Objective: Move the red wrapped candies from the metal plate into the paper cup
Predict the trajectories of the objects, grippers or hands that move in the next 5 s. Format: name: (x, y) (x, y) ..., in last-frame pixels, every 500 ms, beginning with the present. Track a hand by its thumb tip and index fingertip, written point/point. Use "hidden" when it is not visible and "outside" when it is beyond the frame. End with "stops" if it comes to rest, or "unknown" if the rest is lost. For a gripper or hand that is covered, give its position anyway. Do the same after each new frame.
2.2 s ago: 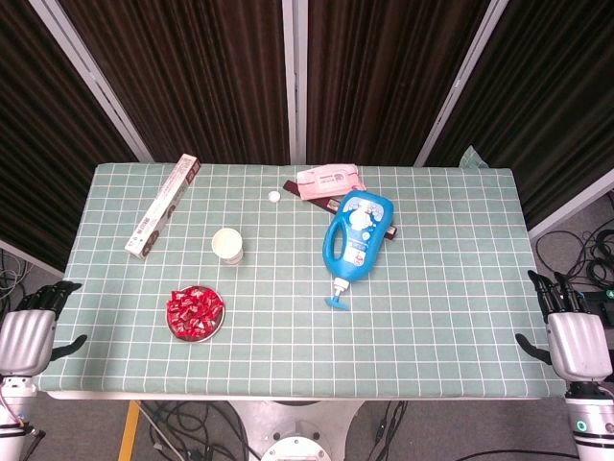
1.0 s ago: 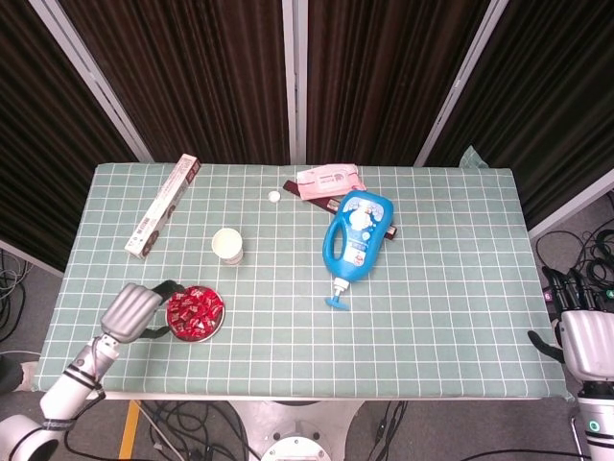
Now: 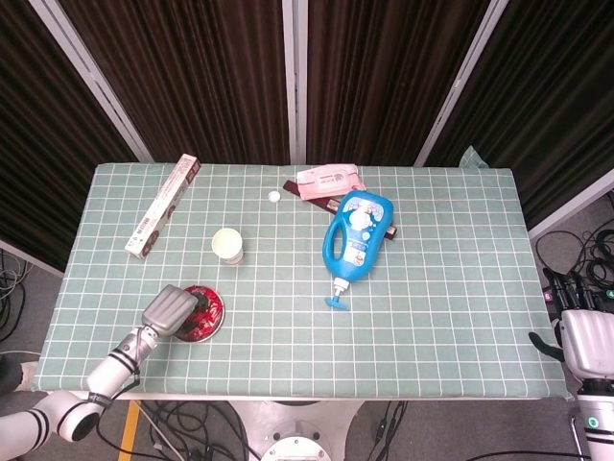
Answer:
red wrapped candy: (201, 315) (201, 307) (210, 267) (225, 247) (226, 247) (229, 251) (235, 251) stops
red wrapped candy: (209, 305) (212, 303) (227, 291) stops
left robot hand: (196, 325)/(204, 307) (197, 313)/(205, 298) (206, 267)/(212, 255) (221, 247)/(225, 236) (221, 242)/(228, 231) (219, 240)/(229, 228) (213, 261)/(222, 245) (208, 303)/(216, 286) (216, 301)/(227, 287) (224, 299)/(232, 289) (229, 299)/(233, 288)
right robot hand: (530, 334)/(544, 270) (531, 334)/(546, 270) (535, 336)/(551, 271) (540, 337)/(557, 272) (542, 338)/(560, 273) (542, 338)/(562, 273) (540, 338)/(559, 273) (539, 340)/(558, 275) (545, 342)/(564, 278) stops

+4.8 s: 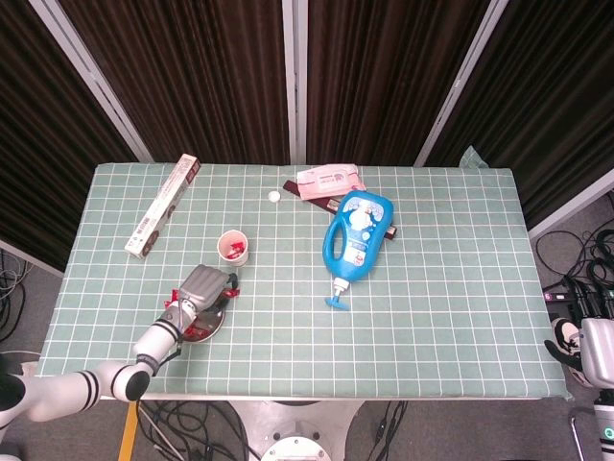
red wrapped candy: (229, 293) (231, 295) (228, 292) (230, 259) (232, 249) stops
red wrapped candy: hidden hidden hidden (191, 304) (191, 304) (191, 304) (191, 304) (192, 305) (194, 305) (188, 297) (204, 266)
left robot hand: (228, 299)/(234, 288) (229, 299)/(232, 289) (226, 296)/(229, 286) (228, 264)/(231, 254) (217, 254)/(223, 231) (191, 282)/(201, 255) (188, 314)/(200, 289) (192, 315)/(201, 295) (191, 315)/(198, 299) (187, 307)/(192, 290) (203, 273)/(208, 259)

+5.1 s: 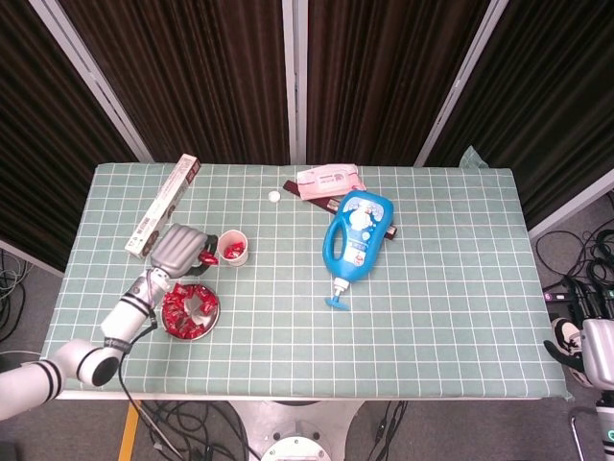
red wrapped candy: (208, 258) (229, 244) (235, 247) stops
red wrapped candy: hidden hidden hidden hidden (197, 255) (197, 257) (198, 259) (198, 260) (195, 256) (197, 242) (223, 241)
left robot hand: (207, 265)/(212, 252) (224, 250)/(230, 237) (229, 246)/(234, 239) (228, 247)/(233, 236) (202, 259)/(206, 238) (196, 271)/(199, 250) (196, 269)/(197, 252) (196, 268)/(198, 253) (193, 263)/(195, 249) (195, 249)/(196, 236) (219, 247)/(224, 235)

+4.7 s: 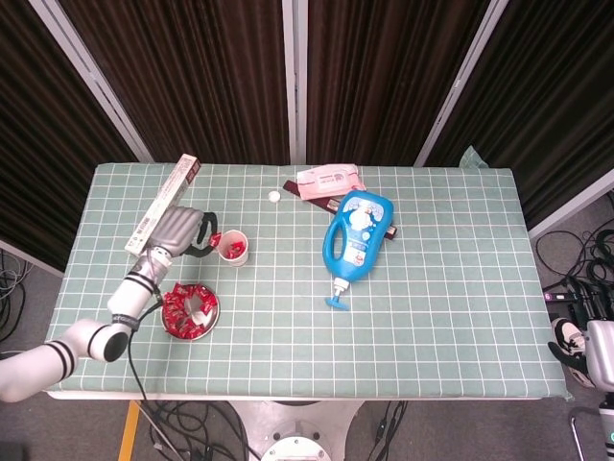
red wrapped candy: (215, 240) (228, 241) (234, 246) stops
red wrapped candy: (173, 314) (173, 314) (173, 314) (173, 314) (174, 314) (178, 316) (182, 314) (181, 299) (213, 260) (231, 250) (233, 250)
left robot hand: (212, 247)/(214, 234) (224, 248)/(230, 235) (197, 253)/(205, 230) (178, 300)/(181, 278) (173, 323)/(175, 301) (178, 325)/(183, 307) (182, 321)/(187, 307) (182, 304)/(186, 289) (211, 265)/(215, 253) (223, 253)/(233, 234) (198, 277)/(208, 255)

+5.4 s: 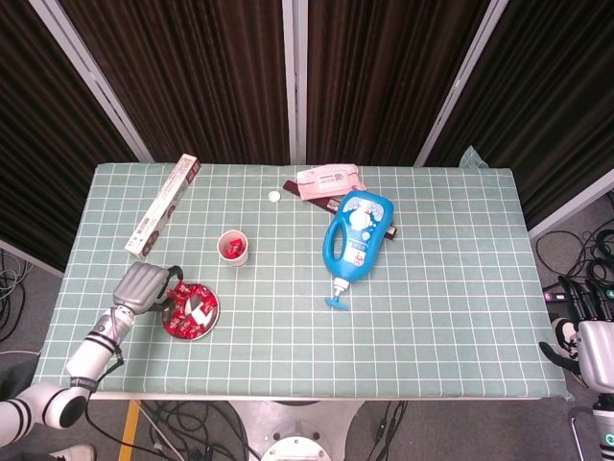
red wrapped candy: (175, 298) (175, 298) (178, 301) (176, 299) (183, 271) (210, 246) (225, 247) stops
left robot hand: (172, 301)/(180, 279) (175, 305)/(179, 289) (178, 307)/(181, 293) (178, 307)/(177, 293) (184, 276)/(186, 266) (211, 250)/(213, 242) (220, 252)/(225, 231) (194, 283)/(200, 259) (180, 309)/(186, 289) (185, 316)/(191, 297) (189, 316)/(194, 299)

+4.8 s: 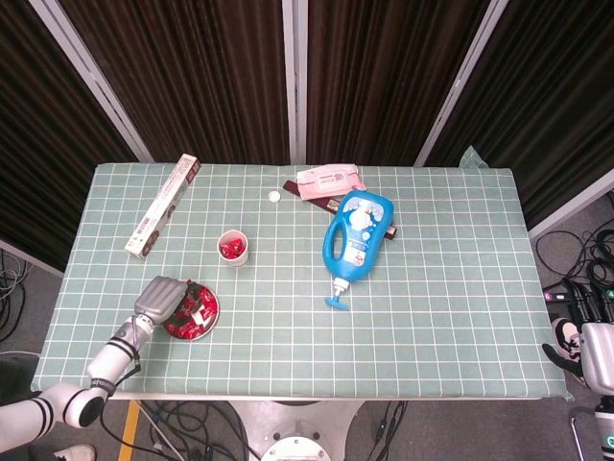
red wrapped candy: (187, 304) (187, 304) (184, 304) (181, 305) (182, 295) (186, 274) (221, 242) (230, 245) stops
left robot hand: (188, 318)/(192, 299) (191, 314)/(197, 301) (185, 313)/(192, 297) (180, 314)/(185, 300) (183, 303)/(185, 292) (188, 280)/(189, 273) (220, 249)/(222, 241) (225, 253)/(231, 241) (185, 255)/(192, 222) (154, 312)/(162, 288) (171, 334)/(179, 308)
right robot hand: (543, 345)/(563, 280) (544, 346)/(564, 280) (542, 346)/(562, 280) (543, 347)/(563, 282) (544, 348)/(564, 282) (545, 348)/(565, 282) (551, 348)/(573, 282) (553, 347)/(576, 282) (551, 346)/(574, 281) (540, 344)/(559, 279) (539, 344)/(558, 279)

